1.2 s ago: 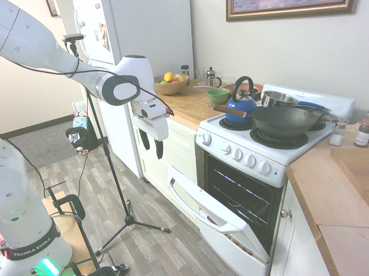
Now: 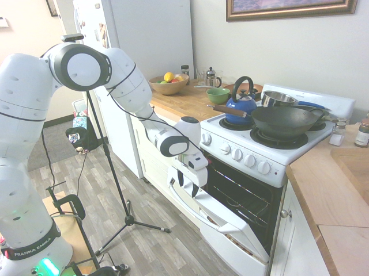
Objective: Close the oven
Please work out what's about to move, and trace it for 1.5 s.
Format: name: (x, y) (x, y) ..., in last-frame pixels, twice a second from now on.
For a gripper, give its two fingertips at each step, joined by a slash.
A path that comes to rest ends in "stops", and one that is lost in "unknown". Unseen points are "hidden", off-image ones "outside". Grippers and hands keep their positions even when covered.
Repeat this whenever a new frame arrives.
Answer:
white oven door: (217, 214) (217, 214) (222, 212) (225, 210)
robot gripper: (182, 186)/(193, 197) (180, 193)/(192, 205) (184, 186)/(195, 197) (186, 181)/(198, 190)

